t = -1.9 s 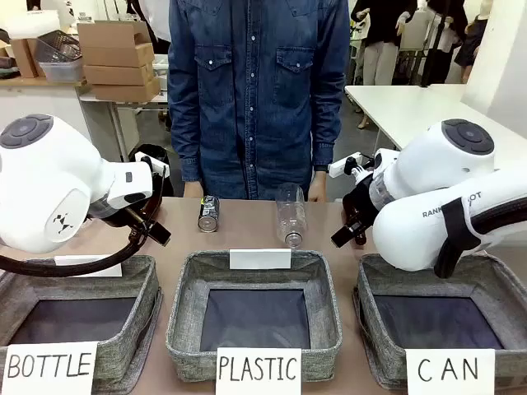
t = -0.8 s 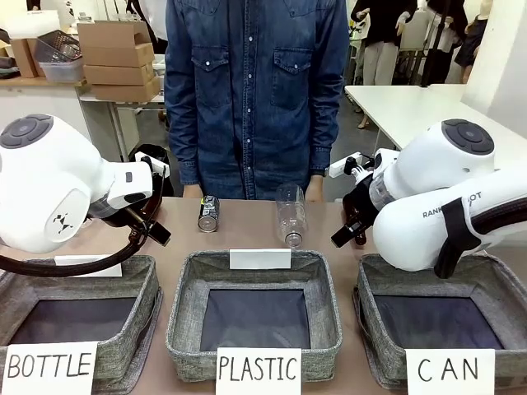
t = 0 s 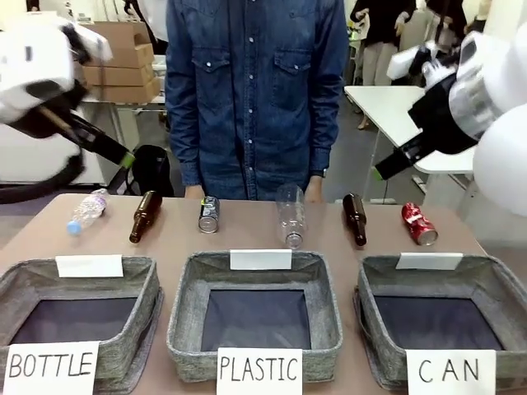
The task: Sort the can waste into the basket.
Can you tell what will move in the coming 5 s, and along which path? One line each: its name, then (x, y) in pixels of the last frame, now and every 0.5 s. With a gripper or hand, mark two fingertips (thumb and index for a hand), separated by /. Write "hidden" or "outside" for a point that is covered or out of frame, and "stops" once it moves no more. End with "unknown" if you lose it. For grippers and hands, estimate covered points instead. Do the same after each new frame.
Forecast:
small plastic bottle with blue cap: (89, 211) (89, 211) (89, 211) (89, 211) (89, 211) (88, 212) (179, 130) (245, 10) (241, 154) (238, 301) (240, 311)
hand on the left: (203, 211)/(197, 221) (203, 210)/(196, 220) (203, 209)/(197, 219) (203, 191)/(198, 198) (104, 188)/(79, 195) (101, 212)/(77, 220) (187, 125)/(171, 134) (239, 2)/(263, 4) (245, 136)/(251, 177) (249, 290)/(262, 307) (251, 191)/(258, 219)
hand on the right: (306, 206)/(311, 216) (305, 206)/(310, 216) (305, 206)/(310, 216) (304, 206)/(310, 216) (304, 206)/(310, 216) (305, 204)/(310, 215) (304, 204)/(310, 215) (306, 206)/(311, 216) (309, 206)/(315, 216) (310, 200)/(315, 209) (317, 202)/(321, 211)
robot's left gripper: (127, 161)/(91, 138) (130, 183)/(107, 173) (36, 127)/(51, 160) (29, 97)/(47, 140) (10, 92)/(35, 138) (3, 88)/(21, 135) outside (58, 116)/(63, 158) (73, 107)/(71, 146) outside/(1, 144) (35, 108)/(38, 152)
robot's right gripper: (413, 151)/(380, 170) (393, 185)/(366, 190) (454, 169)/(460, 134) (465, 160)/(483, 116) stops

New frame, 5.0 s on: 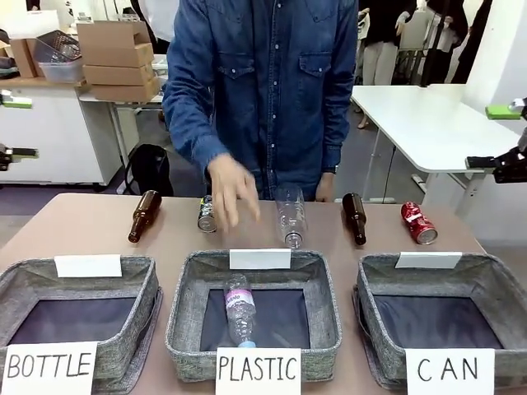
black Pepsi can: (209, 214) (209, 214) (209, 214) (209, 214) (209, 214) (208, 214) (205, 213) (182, 183) (41, 152) (5, 147) (6, 147)
large clear plastic bottle: (291, 215) (291, 215) (291, 215) (291, 215) (291, 215) (291, 215) (293, 214) (286, 99) (270, 36) (274, 162) (267, 279)
hand on the left: (251, 191)/(258, 219) (231, 189)/(227, 197) (206, 210)/(200, 219) outside outside outside outside (215, 209)/(207, 221) (214, 210)/(206, 222) (210, 211)/(203, 222) (207, 211)/(201, 222)
hand on the right: (317, 202)/(321, 211) (322, 205)/(327, 215) (302, 205)/(308, 216) (302, 204)/(308, 214) (302, 202)/(308, 213) (284, 202)/(300, 211) (276, 195)/(304, 212) (305, 93)/(274, 114) (298, 38)/(251, 56) (275, 136)/(285, 161) (259, 248)/(289, 273)
robot's left gripper: (35, 108)/(38, 152) (99, 121)/(92, 158) (162, 153)/(142, 181) (210, 199)/(182, 213) (226, 219)/(197, 226) (216, 215)/(198, 218) (211, 215)/(197, 217) (192, 188)/(179, 194) (34, 162)/(39, 170) outside outside

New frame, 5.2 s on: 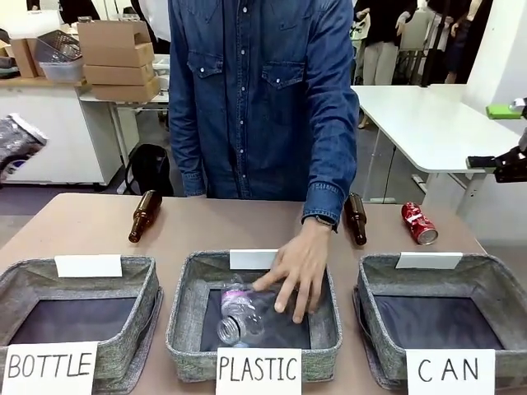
small plastic bottle with blue cap: (236, 312) (212, 307) stops
brown glass bottle: (146, 214) (146, 214) (146, 214) (146, 214) (146, 214) (146, 214) (148, 214) (161, 213) (193, 156) (237, 62) (208, 98)
black Pepsi can: (7, 146) (115, 166) (81, 163) (122, 156) (355, 187) (441, 258) (441, 266) (471, 311) (481, 327) stops
hand on the left: (207, 211)/(200, 222) (205, 211)/(198, 222) outside outside outside outside (210, 195)/(201, 202) (187, 203)/(169, 213) (195, 154)/(186, 161) (224, 67)/(235, 67) (200, 96)/(205, 100)
hand on the right: (254, 287)/(278, 310) (265, 251)/(287, 287) (288, 187)/(293, 194) (301, 205)/(306, 216) (297, 209)/(302, 219) (299, 209)/(305, 219) stops
robot's left gripper: outside (103, 177)/(115, 175) (11, 176)/(27, 173) (127, 168)/(133, 165) (366, 192)/(363, 184) (435, 270)/(432, 258) (426, 266)/(423, 249) (427, 268)/(422, 242) (402, 255)/(396, 233) (277, 216)/(285, 198) (86, 163)/(90, 169)
robot's right gripper: (468, 161)/(484, 117) (468, 161)/(484, 117) (468, 161)/(484, 117) (495, 168)/(511, 123) outside outside outside outside outside outside (498, 176)/(501, 130)

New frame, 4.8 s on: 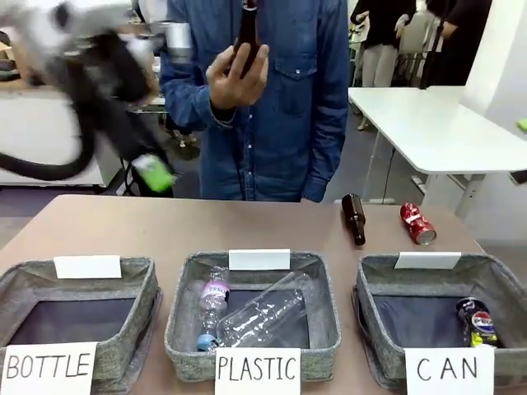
brown glass bottle: (246, 44) (150, 180) (79, 293) (71, 310) stops
hand on the left: (231, 49)/(246, 45) (154, 167)/(143, 182) (94, 273)/(75, 295) (125, 238)/(116, 255) (174, 172)/(172, 186) (199, 199)/(193, 210) (203, 211)/(196, 221) (207, 211)/(200, 221) (213, 211)/(206, 221) stops
hand on the right: (301, 212)/(306, 222) (303, 210)/(309, 220) (304, 207)/(309, 217) (302, 208)/(307, 218) (300, 210)/(306, 220) (293, 209)/(299, 219) (292, 209)/(298, 219) (292, 199)/(295, 209) (292, 187)/(291, 197) (345, 186)/(358, 197) (338, 205)/(356, 214)
robot's left gripper: (159, 183)/(166, 176) outside outside outside outside outside (75, 153)/(71, 183) (135, 173)/(125, 200) (130, 166)/(120, 195) stops
robot's right gripper: (509, 177)/(514, 130) (517, 175)/(522, 129) (516, 176)/(522, 129) (517, 176)/(522, 129) (516, 176)/(522, 129) (516, 176)/(522, 129) (522, 181)/(525, 137) outside (481, 179)/(460, 161) (474, 188)/(451, 174) outside

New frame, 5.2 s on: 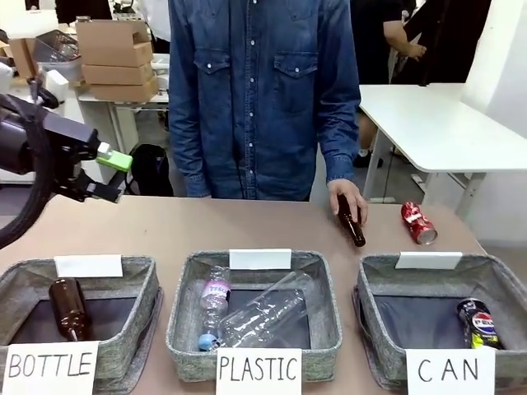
brown glass bottle: (70, 311) (70, 311) (70, 311) (70, 311) (70, 311) (70, 311) (68, 312) (63, 315) (59, 317) (55, 319) (54, 319)
brown glass bottle: (350, 219) (310, 146) (271, 72) (261, 50) (249, 43) (200, 105) (148, 226) (127, 263) (106, 300) (101, 307) (101, 307)
crushed red can: (419, 224) (419, 224) (419, 224) (419, 224) (419, 224) (419, 224) (419, 223) (419, 223) (419, 222) (447, 191) (505, 223)
hand on the left: (212, 211)/(205, 221) (222, 194)/(218, 206) (233, 177)/(230, 191) (242, 49)/(246, 75) (247, 36)/(253, 53) (213, 98)/(200, 115) (173, 201)/(152, 223) (178, 198)/(161, 214) (183, 194)/(169, 205) (199, 196)/(191, 207) (203, 209)/(196, 219)
hand on the right: (335, 212)/(356, 221) (316, 147)/(305, 148) (297, 82)/(254, 75) (290, 62)/(245, 58) (284, 88)/(253, 98) (286, 157)/(278, 166) (302, 200)/(309, 207) (302, 203)/(309, 212) (303, 207)/(309, 216) (298, 209)/(304, 219) (296, 209)/(301, 219)
robot's right gripper: outside outside (459, 180)/(430, 173) (438, 199)/(409, 197) (430, 207)/(402, 206) (425, 219)/(397, 218) (424, 220)/(400, 220) (418, 220)/(406, 220) (419, 219)/(406, 219) (435, 185)/(422, 184) (497, 229)/(497, 233)

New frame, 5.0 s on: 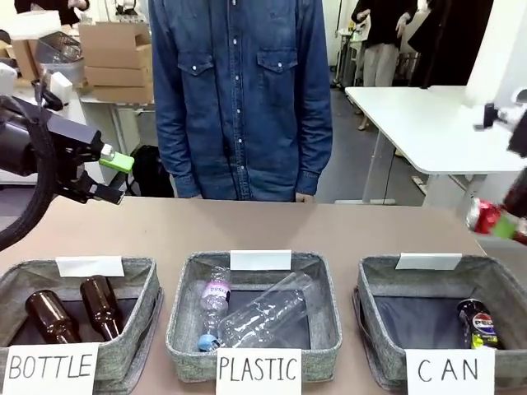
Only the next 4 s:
crushed red can: (505, 223) (525, 268) (525, 256) (448, 302) (418, 321) stops
hand on the left: (203, 209)/(196, 219) (198, 211)/(192, 221) (197, 211)/(190, 221) (203, 210)/(196, 220) (208, 208)/(201, 219) (212, 205)/(205, 216) (217, 202)/(209, 214) stops
robot's right gripper: (497, 229)/(497, 233) (521, 271)/outside (521, 256)/outside (510, 246)/outside (497, 243)/(521, 264) (472, 180)/(487, 154) (361, 188)/(353, 149) (387, 173)/(382, 134) (386, 175)/(381, 136)

